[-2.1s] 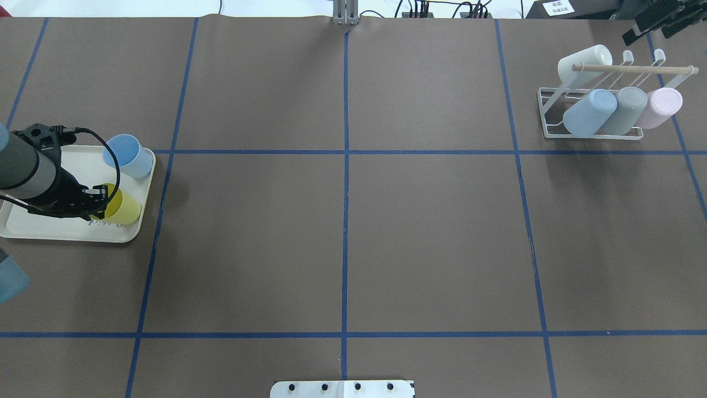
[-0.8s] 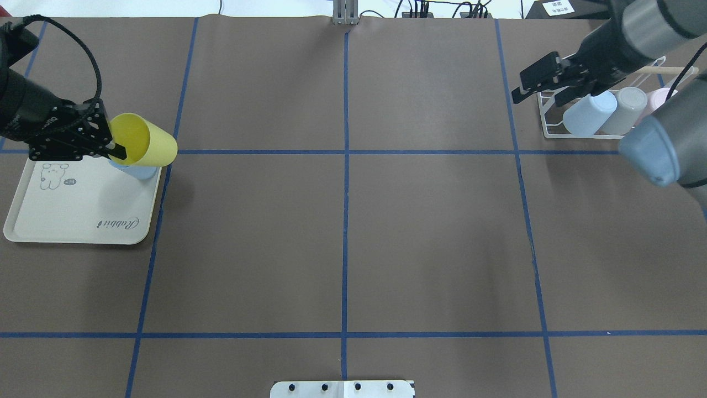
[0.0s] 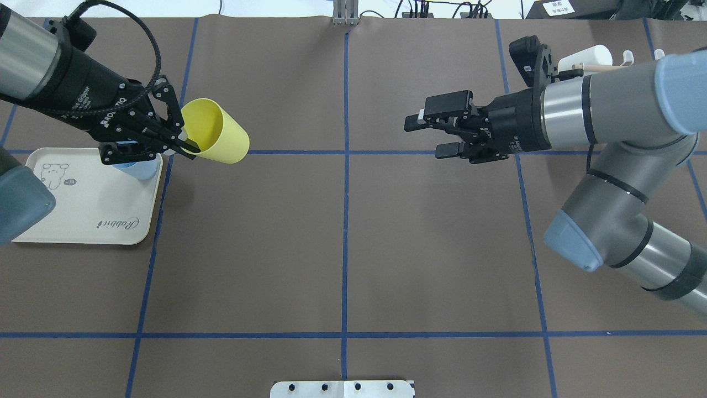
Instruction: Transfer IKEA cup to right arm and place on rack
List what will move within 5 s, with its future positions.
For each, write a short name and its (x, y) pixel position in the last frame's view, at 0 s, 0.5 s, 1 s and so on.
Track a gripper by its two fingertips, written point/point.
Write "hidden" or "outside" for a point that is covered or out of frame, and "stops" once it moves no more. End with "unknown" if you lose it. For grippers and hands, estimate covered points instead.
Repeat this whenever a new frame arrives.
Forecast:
yellow cup: (214, 132) (253, 134) (264, 109) (272, 81) (265, 69) (245, 56) (238, 51) (242, 55) (247, 62) (242, 70) (241, 75)
robot's left gripper: (206, 155)/(207, 153) (232, 161)/(234, 159) (264, 135)/(265, 132) (265, 107)/(265, 104) (258, 101)/(258, 98) (228, 78)/(228, 75) (226, 74)/(226, 72) (229, 80)/(229, 77) (235, 86)/(235, 83) (229, 96)/(229, 93) (226, 105)/(226, 102)
robot's right gripper: (394, 129)/(419, 157) (364, 118)/(380, 153) (357, 107)/(368, 143) (349, 98)/(358, 135) (337, 90)/(346, 129) (313, 84)/(321, 123) (278, 75)/(291, 117) (270, 65)/(283, 110) (263, 59)/(277, 105) (263, 54)/(277, 100) (261, 51)/(275, 98)

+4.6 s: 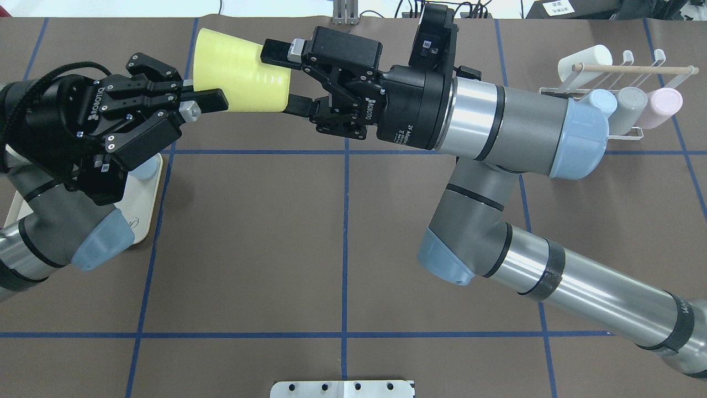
yellow cup: (241, 72) (241, 76) (241, 81) (257, 82) (293, 87) (329, 93) (412, 77) (484, 48) (549, 26) (609, 11) (659, 12)
robot's left gripper: (227, 100)/(228, 97) (226, 105)/(226, 102) (228, 108)/(228, 105) (228, 111)/(228, 105) (210, 152)/(213, 89) (209, 189)/(206, 114) (179, 156)/(186, 99) (143, 127)/(164, 86) (108, 115)/(139, 89) (79, 115)/(119, 96) (64, 119)/(107, 106)
robot's right gripper: (263, 53)/(277, 99) (260, 53)/(274, 100) (256, 56)/(270, 101) (252, 60)/(264, 95) (262, 57)/(272, 93) (337, 74)/(345, 98) (419, 75)/(433, 85) (501, 25)/(522, 28) outside (645, 3)/outside (654, 3)/outside

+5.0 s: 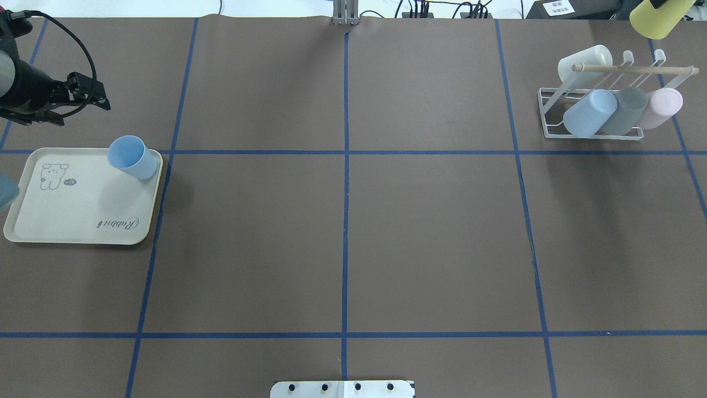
yellow cup: (662, 12) (654, 26) (646, 39) (640, 47) (635, 53) (622, 64) (615, 70) stops
light blue cup: (134, 157) (134, 157) (134, 157) (134, 157) (134, 157) (134, 157) (134, 157) (134, 157) (134, 157) (137, 157) (139, 118)
robot's left gripper: (64, 120)/(107, 106) (60, 121)/(104, 107) (55, 125)/(99, 111) (53, 127)/(97, 113) (54, 129)/(98, 115) (46, 140)/(90, 126) (55, 151)/(100, 142) (73, 153)/(117, 144) (98, 171)/(133, 164) (122, 167)/(127, 166) (119, 128)/(121, 128)
robot's right gripper: (654, 4)/outside (644, 25)/(670, 14) (637, 35)/(661, 24) (630, 43)/(653, 31) (622, 52)/(645, 41) (610, 59)/(632, 48) (600, 58)/(630, 42) (597, 50)/(627, 34) (596, 47)/(627, 31) (601, 41)/(632, 27) (604, 64)/(639, 56)

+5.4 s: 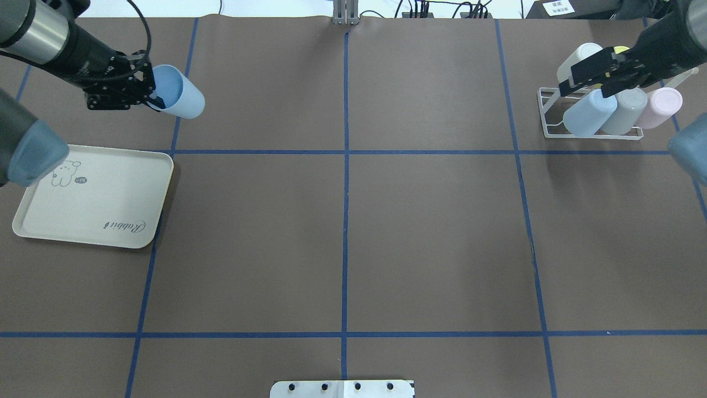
light blue cup: (175, 92) (235, 94) (295, 96) (356, 98) (348, 65) (322, 54) (301, 46) (309, 58) (318, 70) stops
robot's left gripper: (173, 109)/(174, 108) (264, 127)/(265, 125) (327, 139)/(328, 137) (354, 128)/(354, 126) (343, 96)/(343, 93) (300, 73)/(300, 71) (300, 69)/(299, 67) (312, 87)/(312, 85) (317, 96)/(316, 94) stops
robot's right gripper: (552, 95)/(591, 97) (492, 105)/(527, 120) (466, 90)/(490, 117) (444, 76)/(446, 118) (404, 34)/(401, 89) (381, 25)/(379, 83) (346, 26)/(347, 84) (335, 24)/(337, 82) (331, 25)/(334, 83) (325, 29)/(328, 81) (321, 34)/(324, 77)

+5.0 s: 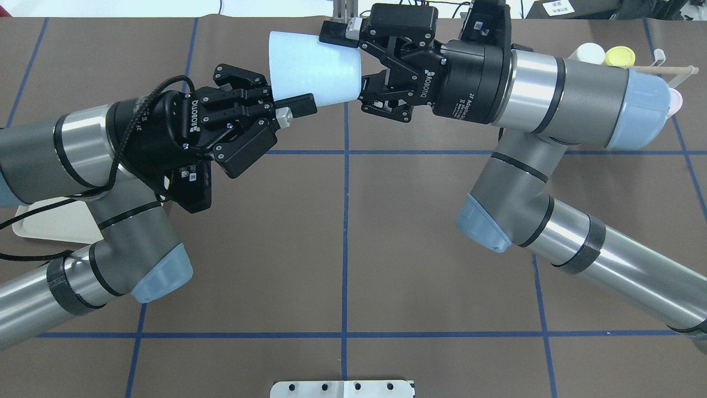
light blue cup: (315, 70) (324, 65) (382, 28) (492, 29) (600, 7) (677, 16) (694, 23) (696, 18) (684, 24) (672, 28) (663, 34)
robot's left gripper: (316, 101)/(315, 95) (298, 127)/(287, 67) (260, 126)/(240, 47) (256, 159)/(250, 92) (228, 144)/(243, 98) (174, 119)/(202, 87) (100, 84)/(140, 67) (44, 84)/(92, 77) (38, 85)/(87, 79) stops
robot's right gripper: (320, 34)/(324, 77) (322, 33)/(325, 75) outside/(385, 38) (493, 1)/(502, 29) outside outside outside outside (672, 11)/(704, 12) (658, 13)/(689, 14) (652, 20)/(683, 20)

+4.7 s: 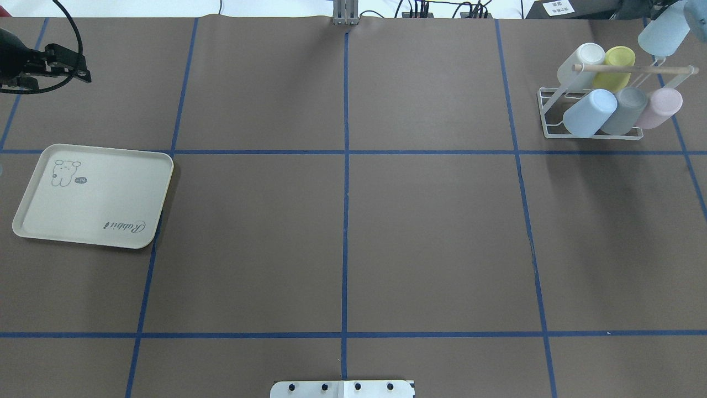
light blue cup: (666, 30) (663, 37) (665, 43) (658, 54) (649, 65) stops
robot's left gripper: (38, 85)/(86, 78) (39, 85)/(87, 77) (40, 84)/(88, 76) (40, 85)/(88, 76) (28, 96)/(77, 90) outside/(20, 110) outside outside outside outside outside
robot's right gripper: (654, 16)/(685, 16) (651, 24)/(682, 23) (653, 31)/(684, 31) (652, 38)/(685, 37) (646, 38)/(690, 37) (650, 15)/(693, 16) (705, 35)/outside outside outside outside outside

